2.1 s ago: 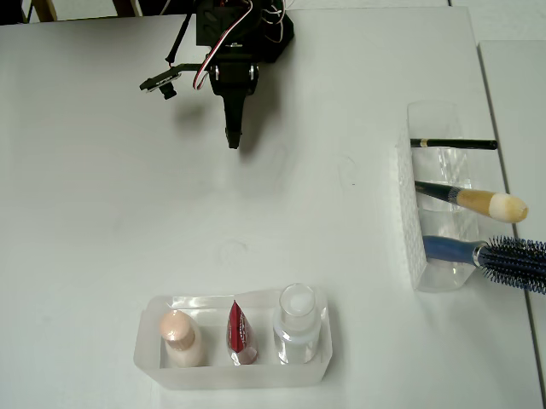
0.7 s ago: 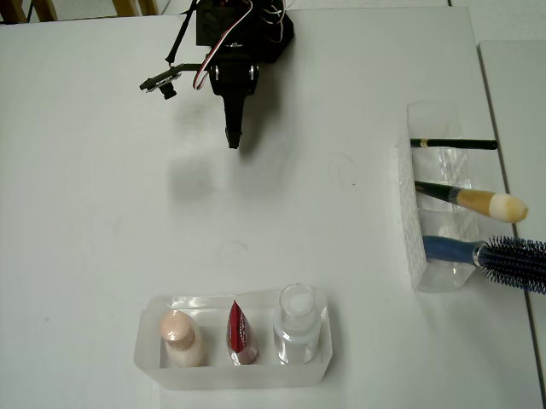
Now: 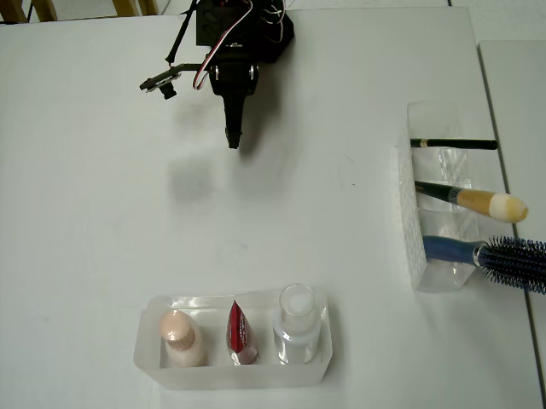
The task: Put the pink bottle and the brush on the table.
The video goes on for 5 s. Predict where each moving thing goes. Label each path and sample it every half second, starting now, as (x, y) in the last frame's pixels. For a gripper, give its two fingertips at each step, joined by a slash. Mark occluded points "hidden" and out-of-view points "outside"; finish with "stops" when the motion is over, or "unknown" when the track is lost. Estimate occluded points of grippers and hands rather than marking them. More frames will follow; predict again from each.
gripper: (232, 148)/(232, 148) (232, 148)/(232, 148) (232, 148)/(232, 148) (232, 148)/(232, 148) (227, 144)/(227, 144) (212, 128)/(212, 128) (192, 133)/(192, 133) (175, 151)/(176, 151) (173, 179)/(173, 179) (156, 213)/(172, 216) (147, 247)/(186, 255)

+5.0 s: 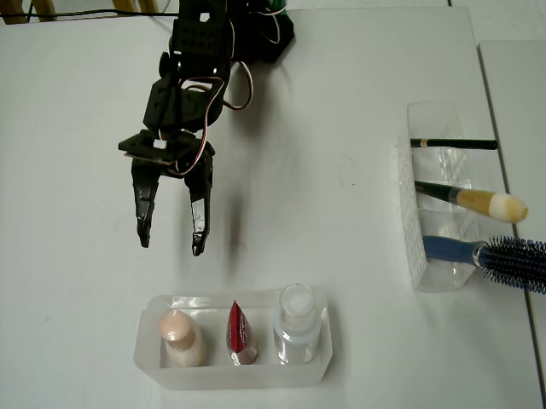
pale pink bottle: (182, 339) (182, 339) (182, 339) (182, 339) (181, 339) (181, 339) (180, 339) (177, 337) (174, 335) (171, 320) (166, 288)
gripper: (147, 247)/(186, 255) (139, 282)/(186, 291) (126, 305)/(183, 318) (133, 320)/(202, 334) (142, 342)/(209, 354) (154, 354)/(216, 363) (146, 359)/(190, 367) (153, 361)/(176, 364) (153, 361)/(169, 363) (145, 347)/(160, 349) (136, 312)/(154, 315)

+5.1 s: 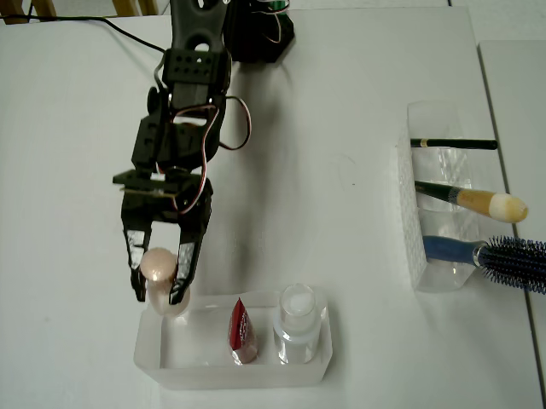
pale pink bottle: (165, 282) (165, 219) (143, 158) (105, 122) (82, 100) (67, 92) (65, 97) stops
gripper: (138, 299)/(155, 302) (146, 231)/(163, 234) (123, 172)/(137, 177) (82, 132)/(93, 139) (44, 93)/(51, 103) (29, 83)/(35, 93) (23, 83)/(29, 93) (27, 85)/(32, 95) (26, 88)/(30, 97) (27, 89)/(35, 106) (36, 90)/(55, 128)

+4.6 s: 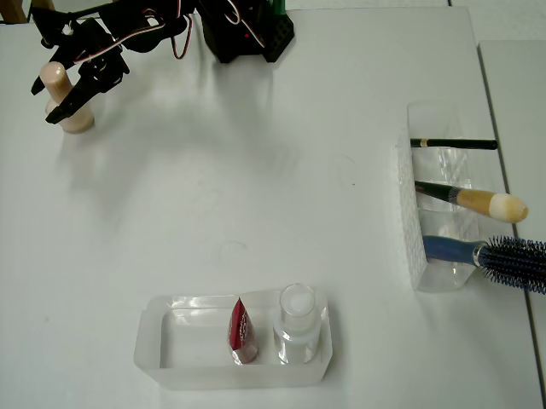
gripper: (28, 90)/(38, 112) (37, 90)/(57, 131) (39, 87)/(65, 138) (20, 75)/(50, 131) (3, 64)/(39, 119) (59, 109)/(119, 148) (172, 154)/(247, 165) (284, 188)/(352, 176) (386, 195)/(441, 168) (433, 213)/(482, 181) (472, 222)/(515, 186)

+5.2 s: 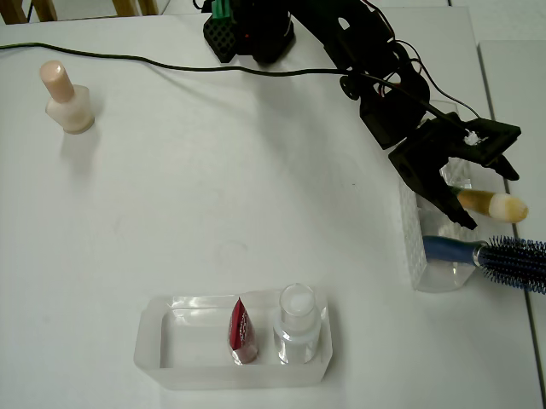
gold and black makeup brush: (478, 201) (478, 201) (477, 201) (475, 201) (471, 191) (467, 147) (372, 123) (241, 113) (167, 91) (131, 73) (105, 82)
gripper: (479, 227)/(521, 192) (489, 240)/(526, 208) (490, 240)/(503, 228) (486, 237)/(489, 235) (491, 226)/(494, 224) (490, 179)/(492, 177) (408, 149)/(412, 148) (234, 160)/(238, 160) (165, 126)/(169, 127) (123, 105)/(126, 106) (82, 104)/(85, 105)

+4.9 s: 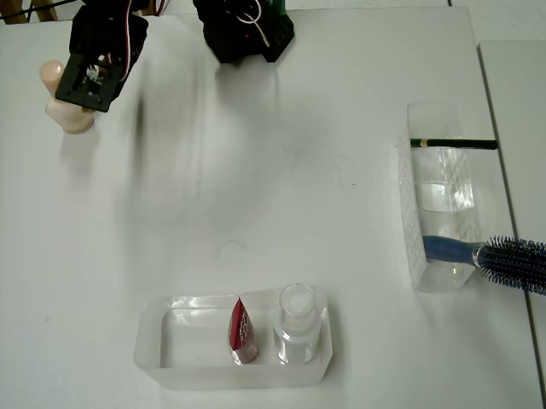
gold and black makeup brush: (106, 78) (102, 95) (107, 101) (106, 110) (108, 121) (112, 129) (113, 135) stops
gripper: (87, 106)/(90, 106) (85, 118)/(87, 119) (94, 125)/(96, 126) (91, 135)/(93, 136) (93, 147)/(96, 149) (85, 151)/(106, 160) (77, 146)/(123, 165) (76, 153)/(129, 190) (115, 183)/(141, 217) (166, 188)/(167, 194) (206, 156)/(206, 156)

